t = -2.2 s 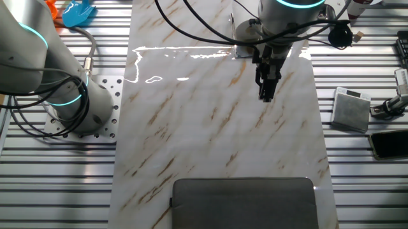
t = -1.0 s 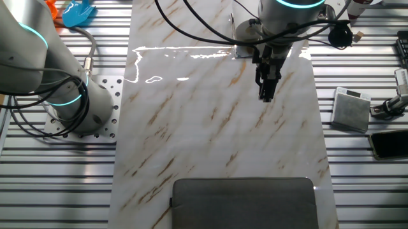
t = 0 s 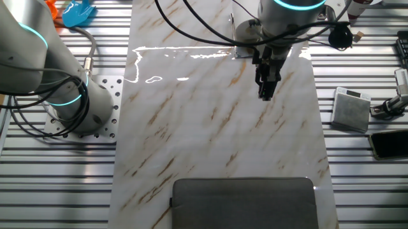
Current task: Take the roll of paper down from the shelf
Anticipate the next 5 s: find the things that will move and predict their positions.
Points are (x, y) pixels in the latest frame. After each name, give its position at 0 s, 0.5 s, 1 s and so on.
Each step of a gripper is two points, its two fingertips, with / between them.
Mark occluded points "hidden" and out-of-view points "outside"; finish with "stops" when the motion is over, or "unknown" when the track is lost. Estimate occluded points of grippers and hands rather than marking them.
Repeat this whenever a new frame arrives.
gripper: (260, 64)/(263, 97) (259, 74)/(261, 91) (260, 82)/(260, 84) (260, 83)/(260, 83) (258, 83)/(258, 83) (257, 83)/(257, 83) (259, 79)/(259, 79) (263, 76)/(263, 76) (271, 74)/(271, 74) stops

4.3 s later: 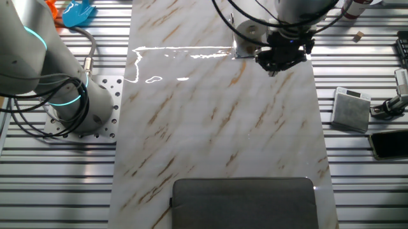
gripper: (272, 74)/(272, 74) (272, 74)/(272, 74) (271, 74)/(271, 74) (272, 74)/(272, 74) (272, 73)/(272, 73) (274, 52)/(274, 52) (272, 41)/(272, 41) (271, 35)/(271, 35) (271, 36)/(271, 36) (271, 36)/(271, 36) (272, 25)/(272, 25)

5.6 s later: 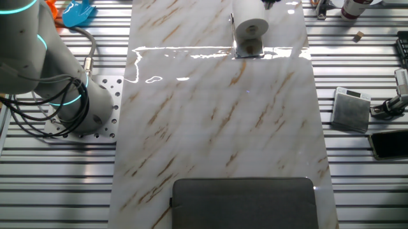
gripper: (267, 8)/(267, 8) (263, 4)/(266, 4) (251, 2)/(274, 2) outside/(279, 1) (246, 1)/outside (243, 1)/(275, 1) (242, 0)/(273, 2) (240, 3)/(271, 4) (239, 5)/(270, 6) (237, 6)/(267, 7) (236, 7)/(266, 9)

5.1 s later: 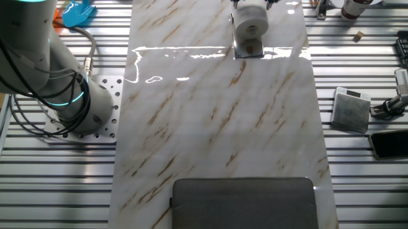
white paper roll: (250, 17) (250, 17) (251, 17) (252, 17) (252, 17) (253, 18) (254, 21) (253, 24) (253, 27) stops
gripper: (236, 7)/(266, 9) (236, 7)/(266, 8) (239, 8)/(264, 8) (242, 8)/(262, 8) (242, 8)/(262, 8) (242, 9)/(262, 8) (242, 11)/(263, 10) (242, 15)/(262, 14) (241, 18)/(262, 16) stops

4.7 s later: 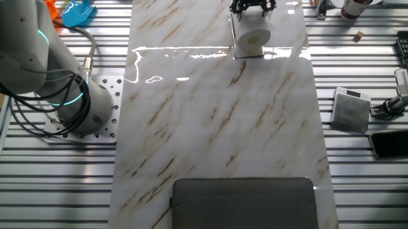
white paper roll: (252, 28) (252, 28) (252, 29) (252, 30) (253, 39) (253, 52) (252, 59) (252, 60) (251, 60) (250, 61) (251, 64)
gripper: (241, 19)/(262, 17) (241, 18)/(262, 17) (240, 18)/(261, 18) (241, 19)/(262, 19) (241, 28)/(263, 27) (240, 43)/(262, 40) (239, 49)/(261, 46) (238, 50)/(260, 47) (238, 49)/(260, 48) (239, 48)/(261, 49) (239, 53)/(262, 53)

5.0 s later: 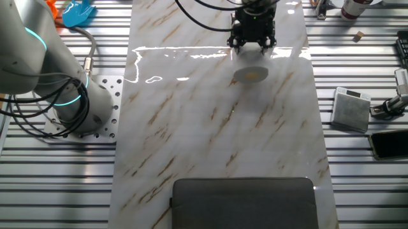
white paper roll: (251, 64) (256, 74) (259, 85) (261, 91) (262, 93) (262, 93) (260, 92) (259, 93) (260, 95) (261, 100) (262, 103)
gripper: (239, 53)/(262, 53) (243, 64)/(266, 63) (246, 74)/(269, 72) (248, 80)/(271, 79) (249, 81)/(272, 80) (249, 81)/(272, 80) (248, 81)/(270, 79) (248, 81)/(271, 80) (248, 81)/(270, 81) (248, 88)/(271, 88) (250, 91)/(273, 91)

